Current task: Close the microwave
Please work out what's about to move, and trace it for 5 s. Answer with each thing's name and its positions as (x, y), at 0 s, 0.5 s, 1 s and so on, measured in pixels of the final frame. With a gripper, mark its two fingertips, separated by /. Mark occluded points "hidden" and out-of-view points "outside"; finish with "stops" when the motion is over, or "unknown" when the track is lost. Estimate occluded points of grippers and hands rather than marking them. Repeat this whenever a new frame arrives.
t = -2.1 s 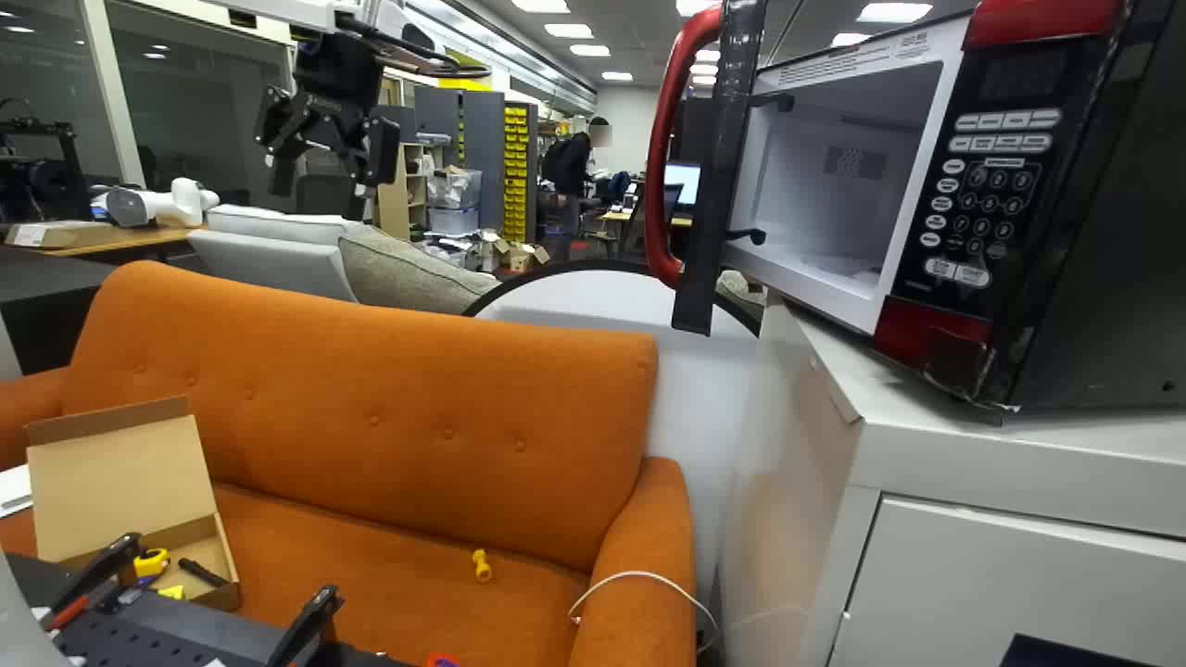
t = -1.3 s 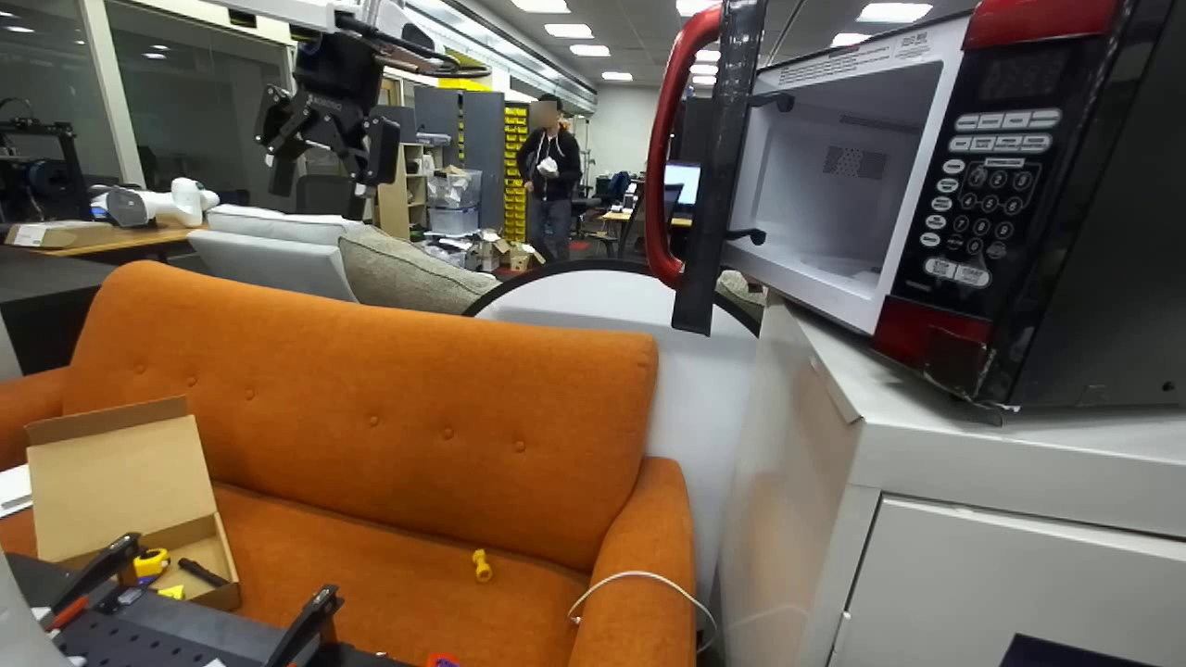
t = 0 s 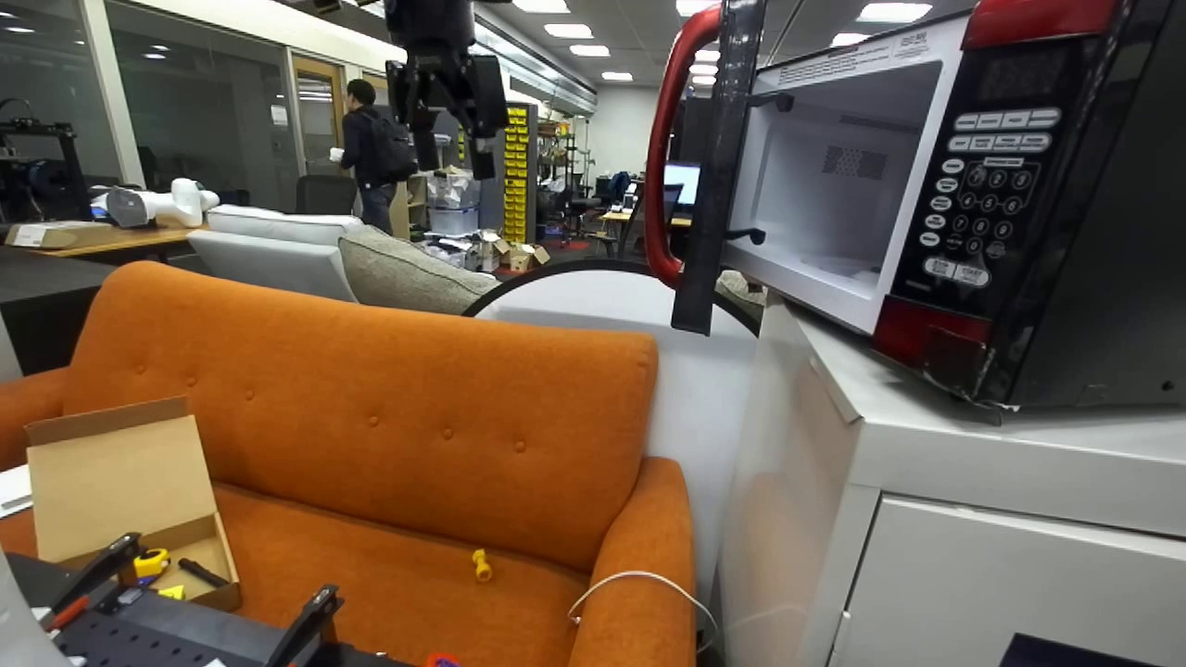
gripper: (485, 179)/(433, 172) (499, 173)/(448, 172) (568, 164)/(523, 180) (552, 157)/(510, 174) (566, 108)/(529, 141) (549, 71)/(532, 119) (548, 71)/(532, 118) (593, 99)/(584, 131) (639, 144)/(622, 159) (654, 147)/(636, 161) (660, 179)/(646, 186)

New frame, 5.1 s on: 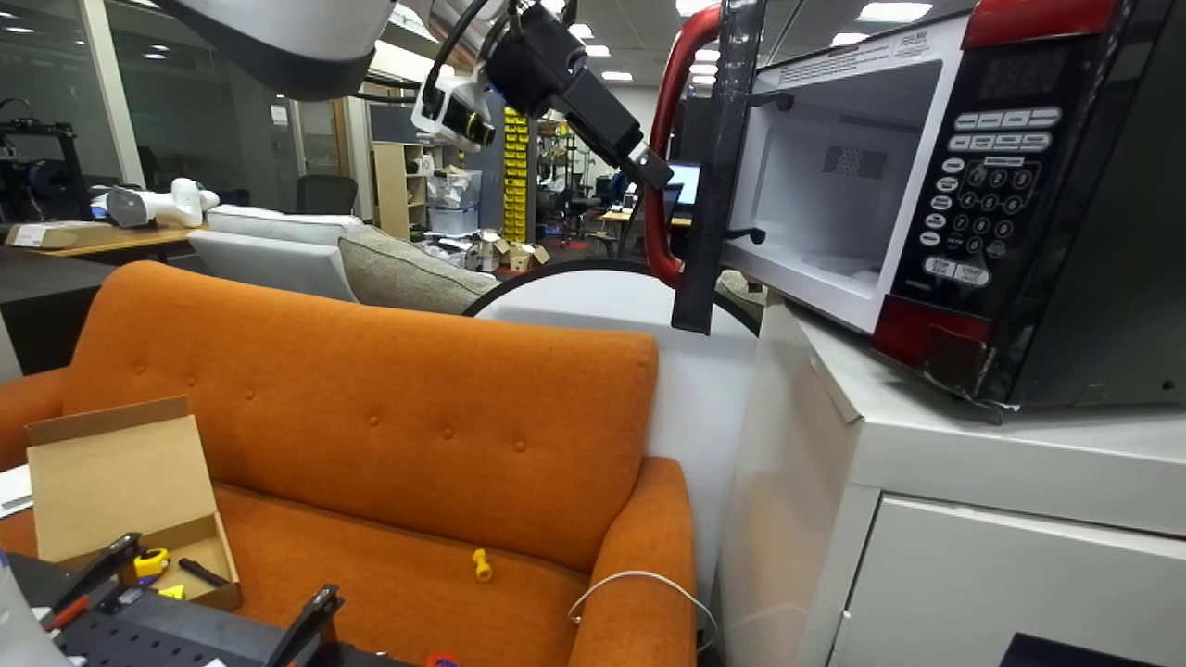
red microwave door: (708, 163) (723, 163) (755, 166) (791, 169) (825, 173) (843, 175) (853, 176) (857, 176) (860, 177) (867, 178) (874, 180)
red and black microwave: (973, 200) (973, 200) (973, 200) (973, 200) (973, 200) (981, 201) (989, 203) (993, 204) (995, 204) (1000, 204) (1006, 206)
gripper: (664, 183)/(650, 188) (681, 189)/(678, 191) (710, 189)/(710, 188) (773, 189)/(777, 187) (835, 175)/(839, 173) (870, 168)/(875, 165) (917, 161)/(923, 159) (925, 152)/(926, 153) (926, 145)/(923, 148) (941, 140)/(933, 143) (959, 134)/(948, 138)

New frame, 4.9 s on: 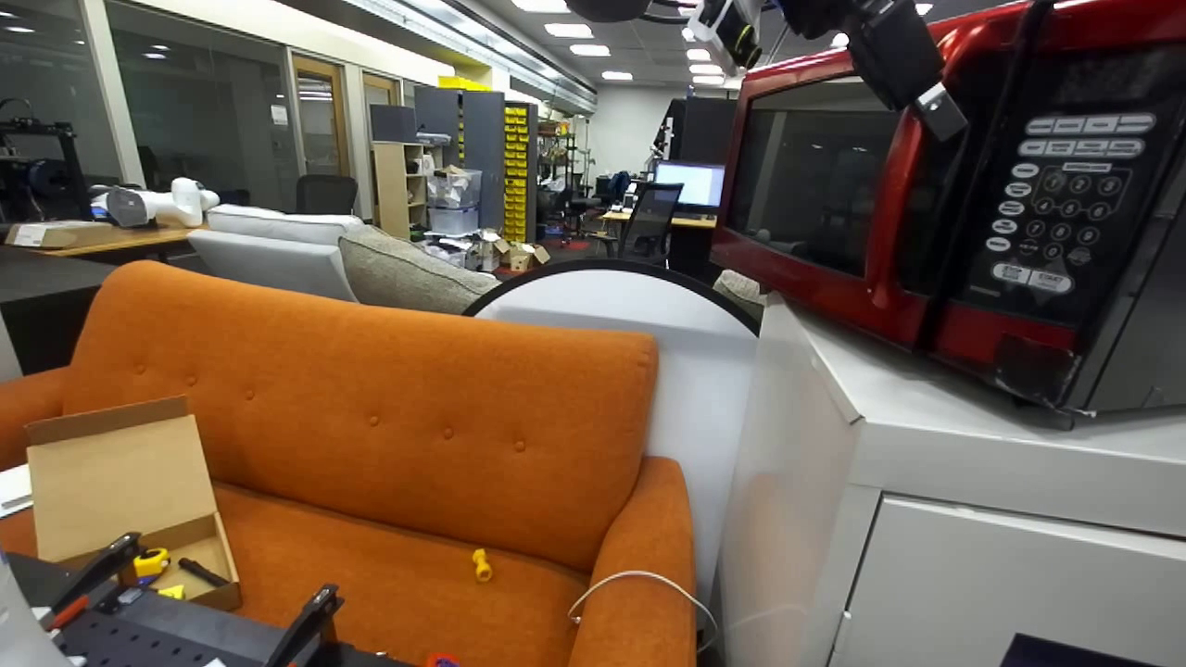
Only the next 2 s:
gripper: (955, 134)/(945, 138) (965, 138)/(955, 142) (967, 139)/(957, 142) (945, 123)/(913, 139) (826, 94)/(771, 120)

